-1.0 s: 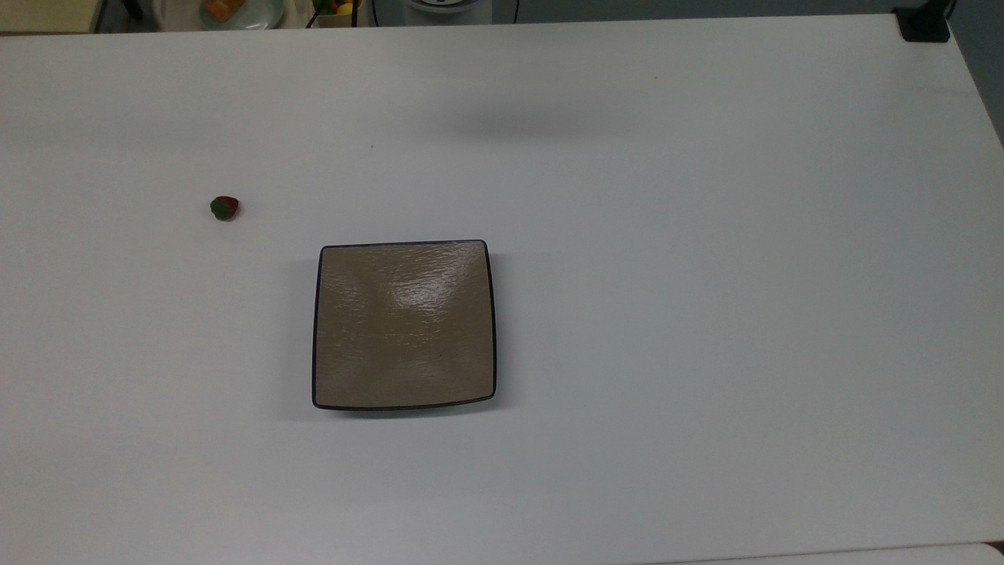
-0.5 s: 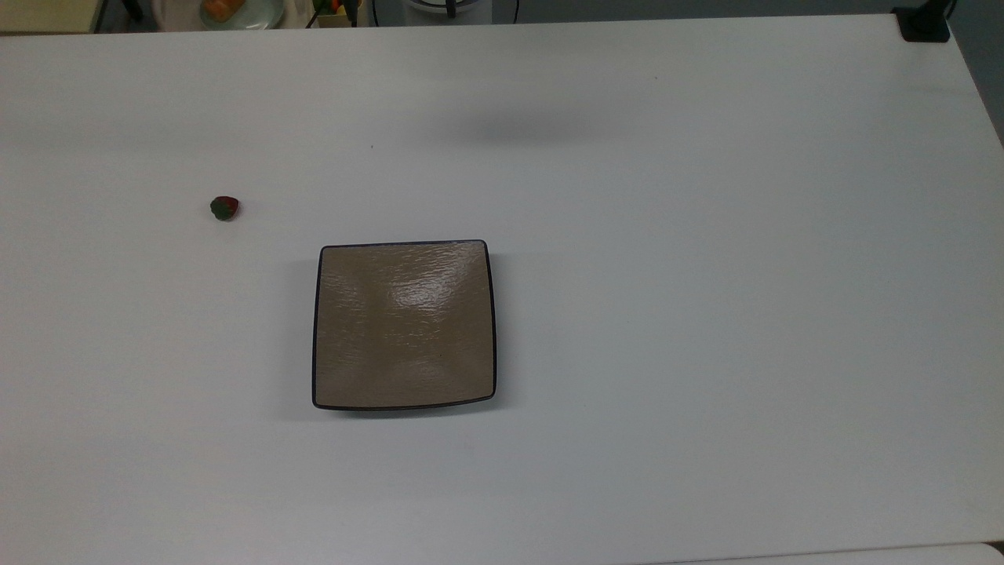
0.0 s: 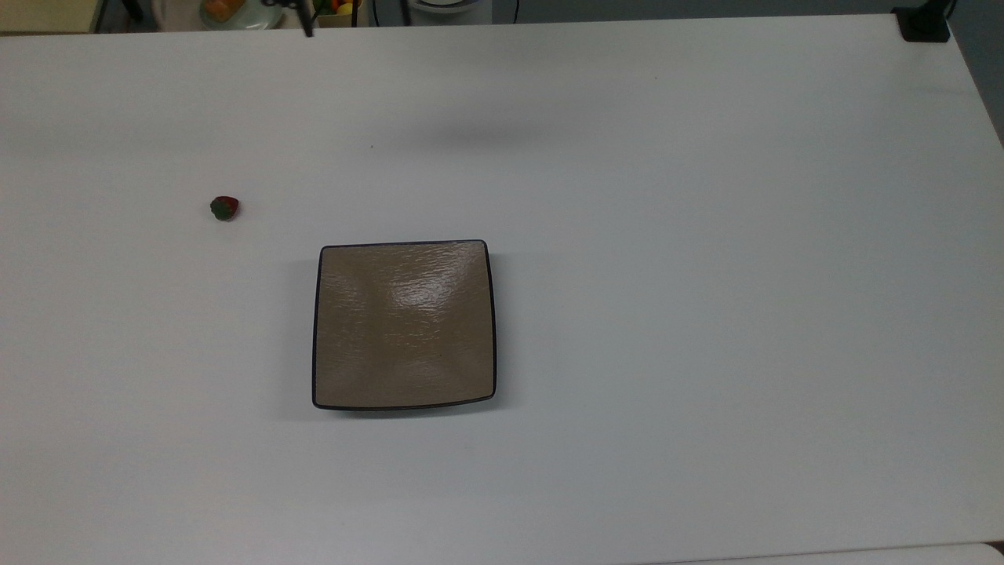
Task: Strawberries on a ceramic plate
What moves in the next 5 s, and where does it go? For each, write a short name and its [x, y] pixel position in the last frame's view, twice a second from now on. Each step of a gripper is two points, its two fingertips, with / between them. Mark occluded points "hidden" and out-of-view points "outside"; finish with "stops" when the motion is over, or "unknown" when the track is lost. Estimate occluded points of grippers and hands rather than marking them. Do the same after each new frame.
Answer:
red strawberry with green top: [224, 207] [224, 207] [224, 207] [224, 207] [224, 207] [224, 207] [224, 207] [224, 207] [223, 207] [215, 204] [192, 176]
gripper: [310, 29]/[399, 19] [219, 57]/[304, 35] [201, 114]/[280, 92] [201, 159]/[276, 139] [199, 180]/[270, 160] [196, 195]/[265, 176] [190, 219]/[256, 200] [191, 219]/[242, 203] [208, 216]/[232, 208] [206, 214]/[228, 207] [175, 184]/[200, 178]

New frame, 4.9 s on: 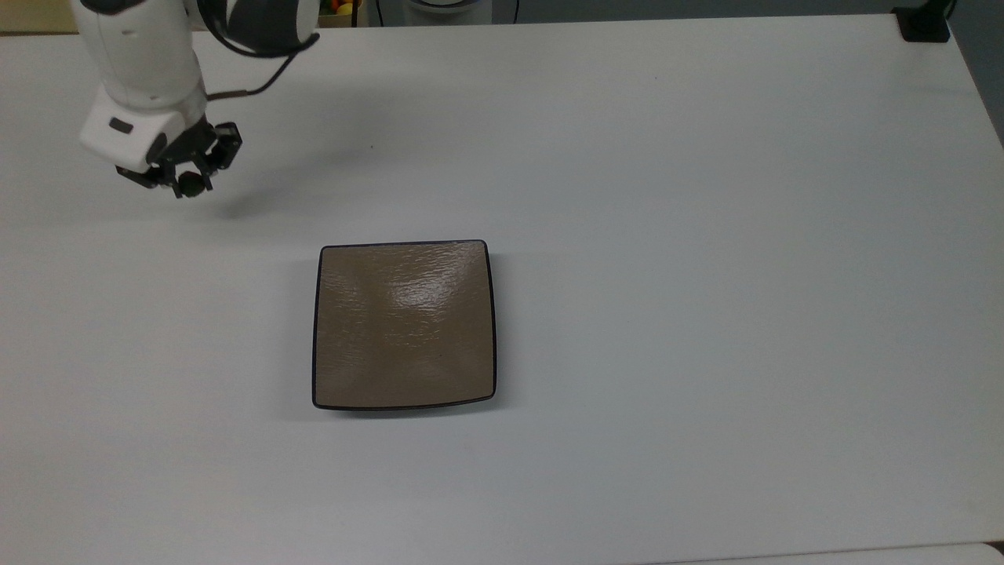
red strawberry with green top: [191, 184] [194, 141] [244, 132] [296, 170] [343, 233] [379, 289] [404, 319] [416, 329] stops
gripper: [181, 193]/[206, 187] [177, 151]/[205, 145] [221, 133]/[250, 129] [284, 169]/[313, 167] [329, 240]/[357, 239] [366, 298]/[393, 296] [392, 330]/[417, 328] [395, 333]/[433, 330] [375, 317]/[449, 310] [344, 157]/[428, 147] [350, 33]/[439, 26]

